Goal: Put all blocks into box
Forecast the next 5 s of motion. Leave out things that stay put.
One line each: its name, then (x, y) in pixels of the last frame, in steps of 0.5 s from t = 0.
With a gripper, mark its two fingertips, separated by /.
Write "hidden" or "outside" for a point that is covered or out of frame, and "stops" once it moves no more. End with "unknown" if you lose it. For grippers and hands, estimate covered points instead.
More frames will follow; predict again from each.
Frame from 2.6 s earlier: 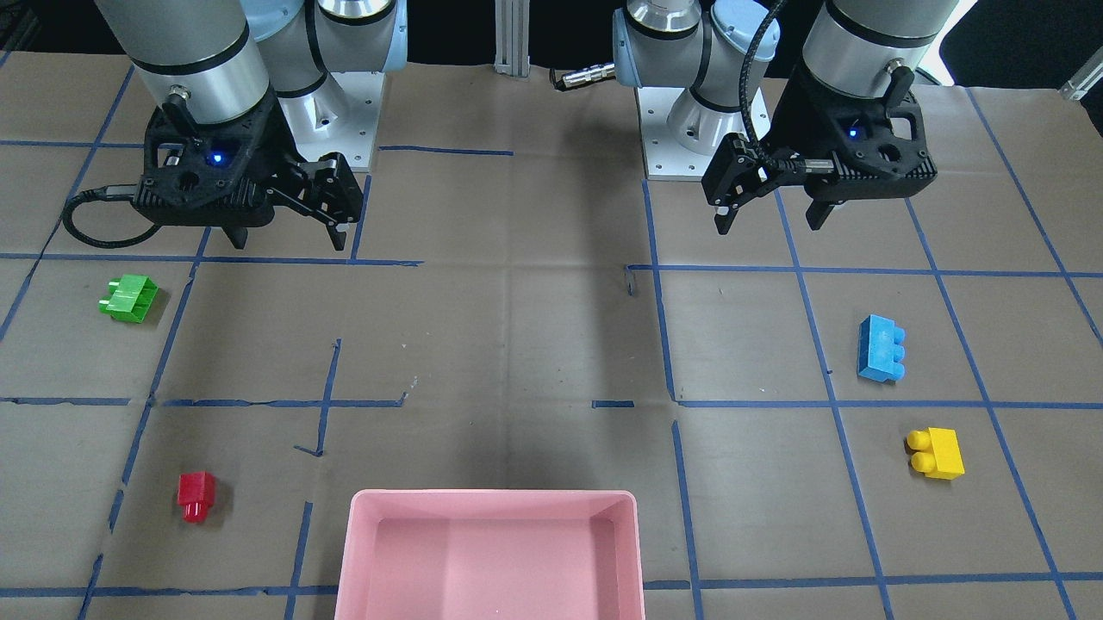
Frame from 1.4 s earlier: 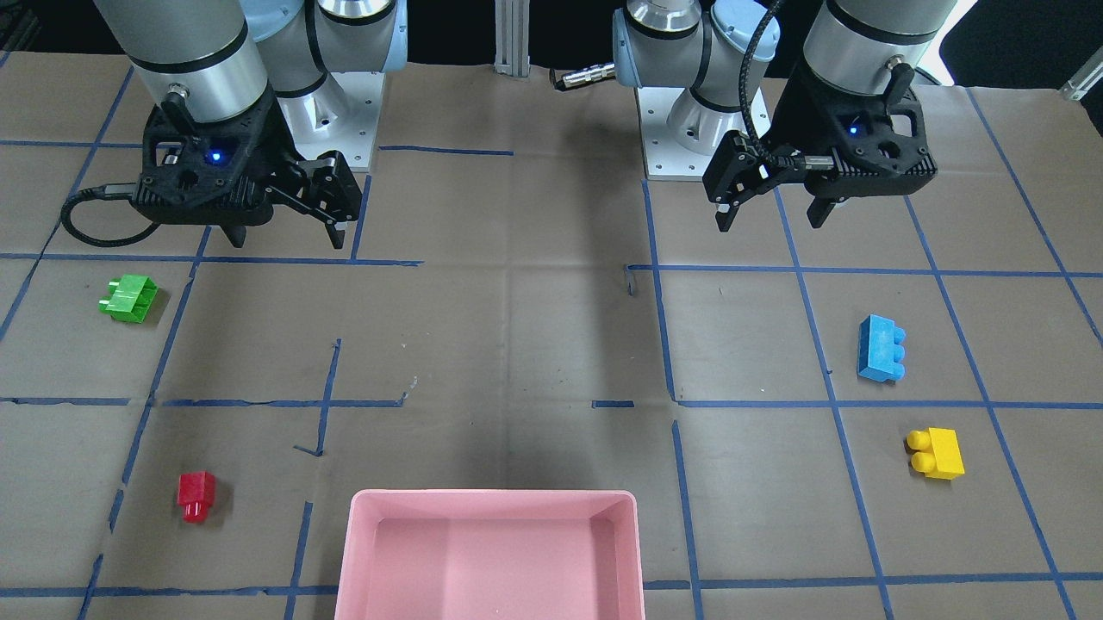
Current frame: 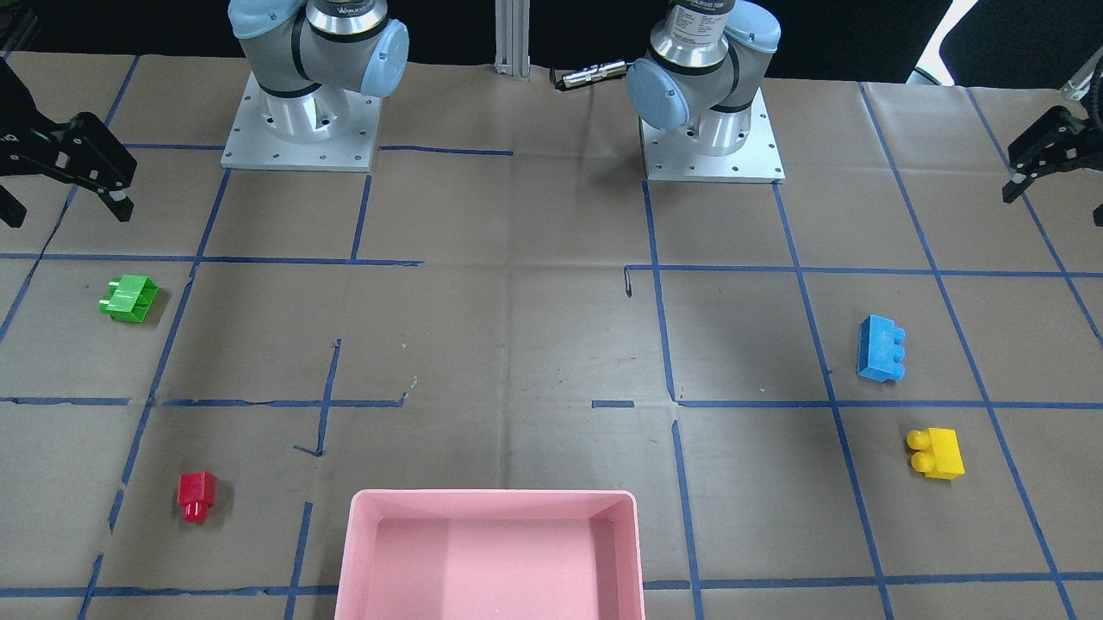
blue block: (882, 348) (882, 348) (882, 348) (882, 348) (882, 348) (882, 349) (880, 350) (879, 351) (882, 353) (909, 377) (944, 409)
robot's left gripper: (1090, 221)/(1007, 199) (1066, 236)/(995, 209) (1004, 288)/(940, 268) (970, 341)/(908, 323) (937, 357)/(881, 338) (916, 361)/(863, 341) (902, 360)/(851, 340) (896, 362)/(848, 343) (891, 363)/(857, 349) (908, 360)/(872, 347) (985, 377)/(941, 363)
robot's right gripper: (123, 217)/(23, 221) (99, 221)/(6, 227) (95, 217)/(11, 217) (101, 242)/(22, 238) (108, 271)/(37, 267) (106, 307)/(40, 300) (131, 307)/(69, 299) (141, 302)/(82, 293) (147, 298)/(89, 289) (150, 293)/(92, 283) (153, 292)/(98, 283)

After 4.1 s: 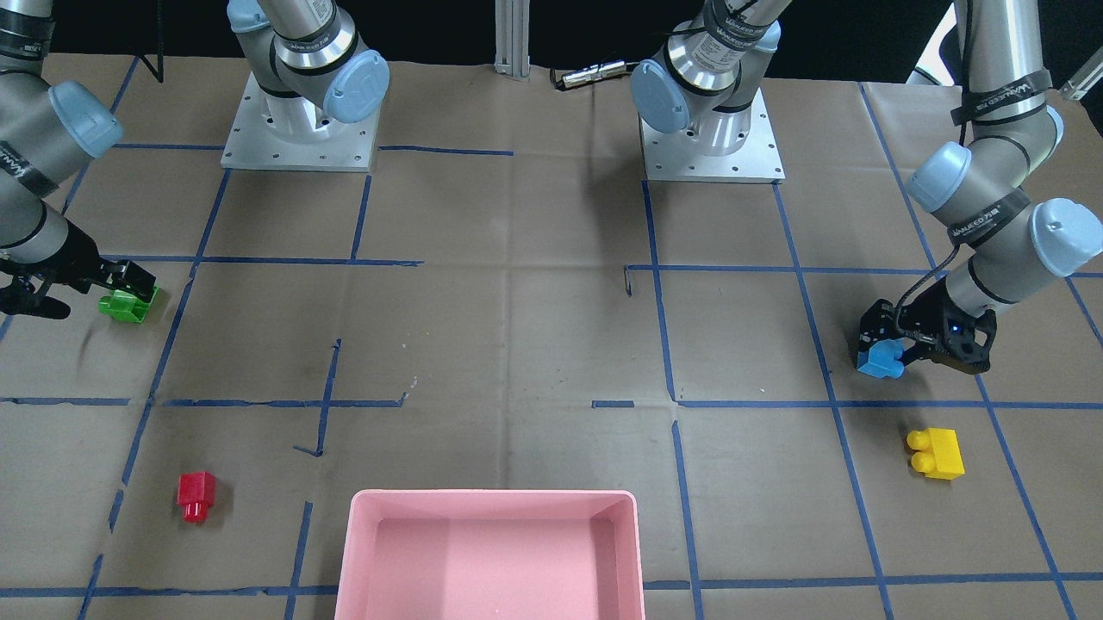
green block: (128, 303) (127, 303) (126, 303) (126, 303) (124, 301) (123, 299) (112, 296) (91, 292) (68, 310) (124, 374) (294, 466)
blue block: (882, 353) (918, 385) (953, 417) (939, 453) (784, 502) (628, 551) (548, 577) (541, 582) stops
robot's left gripper: (894, 361)/(859, 348) (922, 362)/(885, 349) (1000, 389)/(953, 374) (973, 467)/(918, 458) (797, 542)/(743, 548) (612, 554)/(557, 566) (584, 587)/(530, 600) (607, 587)/(528, 605) (675, 543)/(584, 556) (876, 535)/(778, 533) (1072, 530)/(978, 515)
robot's right gripper: (148, 296)/(90, 287) (151, 292)/(94, 283) (152, 292)/(100, 283) (150, 293)/(99, 285) (149, 293)/(103, 286) (142, 290)/(119, 286) (133, 289)/(123, 287) (116, 285)/(105, 283) (67, 303)/(54, 302) (135, 359)/(122, 361) (335, 425)/(322, 428)

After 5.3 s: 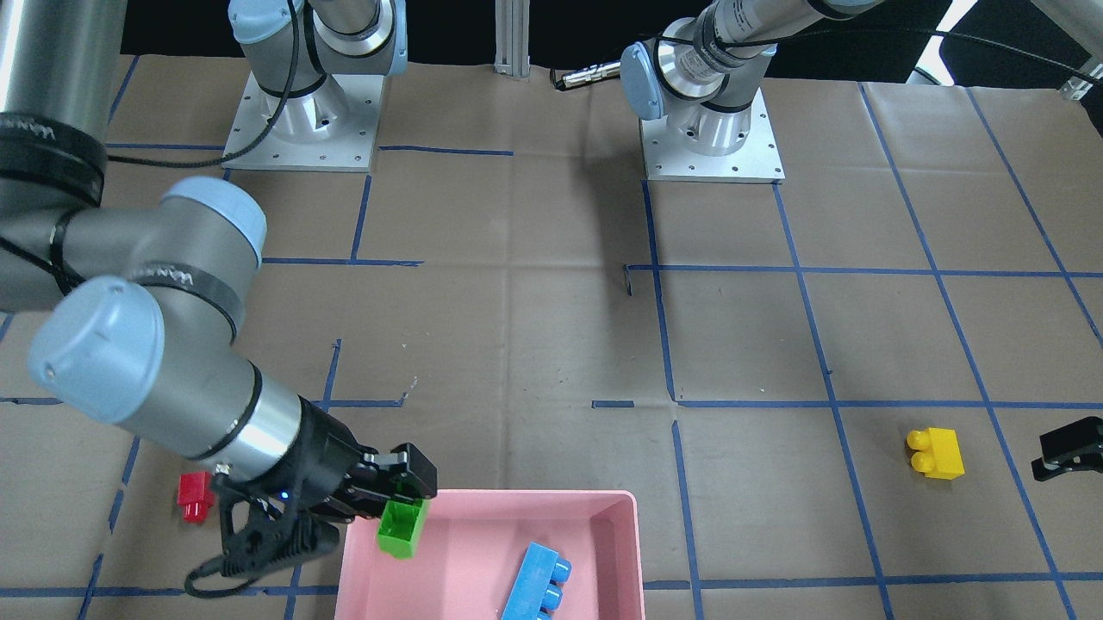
green block: (403, 525) (469, 557) (489, 563) (482, 554) stops
yellow block: (936, 453) (936, 453) (936, 454) (937, 455) (940, 457) (950, 460) (960, 463) (971, 472) (983, 486) (803, 534) hidden
robot's left gripper: outside/(1034, 474) (1054, 452)/(983, 435) (1013, 450)/(946, 435) (975, 463)/(914, 447) (963, 459)/(904, 443) (949, 456)/(907, 445) (956, 459)/(918, 448) (1012, 459)/(968, 449) (1027, 472)/(976, 467) (828, 515)/(775, 520) (635, 577)/(582, 591)
robot's right gripper: (417, 508)/(403, 513) (456, 569)/(437, 575) (480, 555)/(413, 577) (420, 532)/(337, 553) (268, 484)/(169, 504) (234, 476)/(144, 494) (232, 469)/(153, 485) (235, 474)/(163, 489) (229, 469)/(161, 481) (227, 473)/(160, 485) (225, 474)/(173, 483)

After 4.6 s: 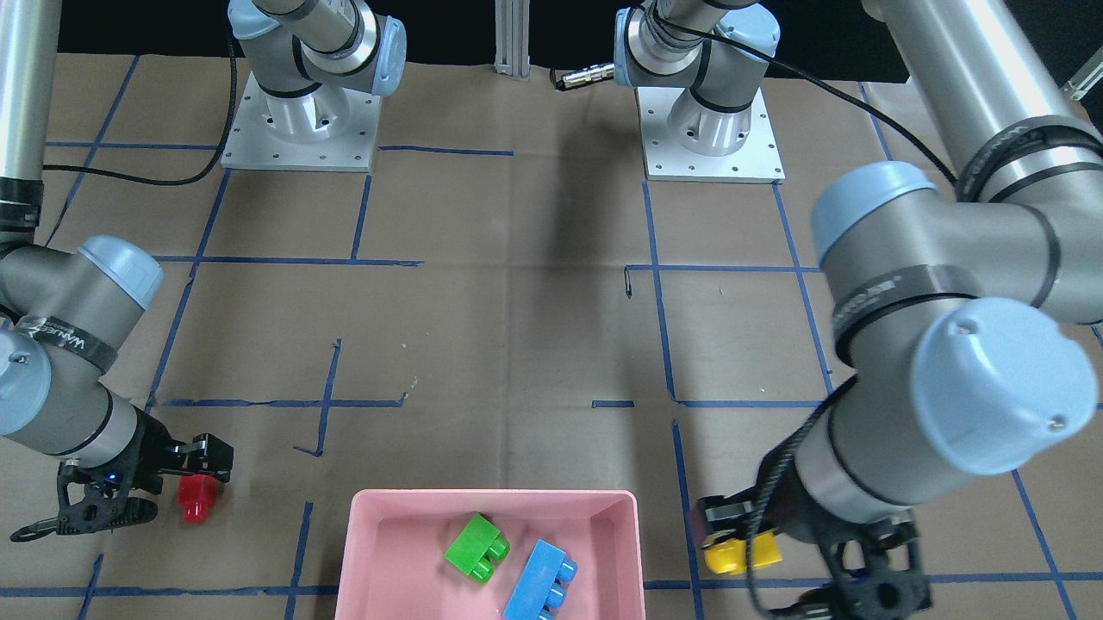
yellow block: (739, 549) hidden hidden hidden (591, 591) stops
red block: (196, 496) (193, 497) (189, 497) (186, 493) (183, 485) (306, 484) (396, 524) (423, 568) (422, 587) (418, 601) (414, 613)
robot's left gripper: (764, 529)/(711, 538) (611, 588)/(559, 603) (603, 597)/(540, 614) (641, 579)/(553, 602) (782, 484)/(686, 492) (818, 346)/(728, 342) (809, 288)/(722, 281) (813, 276)/(726, 271) stops
robot's right gripper: (226, 474)/(161, 485) (225, 474)/(175, 483) (213, 478)/(181, 484) (182, 491)/(154, 496) (194, 465)/(164, 470) (322, 459)/(295, 462) (426, 504)/(402, 505) (442, 543)/(417, 545) (449, 542)/(391, 549) (397, 465)/(320, 480) (339, 374)/(249, 386)

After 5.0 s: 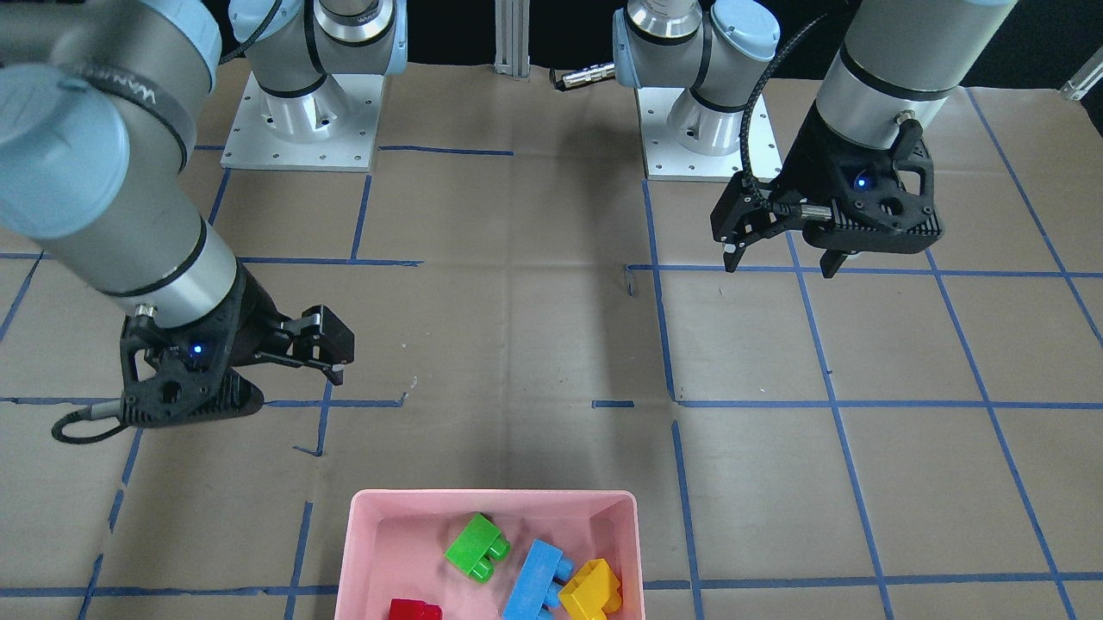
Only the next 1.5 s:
robot's right gripper: (340, 380)/(251, 392) (331, 280)/(238, 291) (318, 220)/(226, 225) (308, 201)/(217, 201)

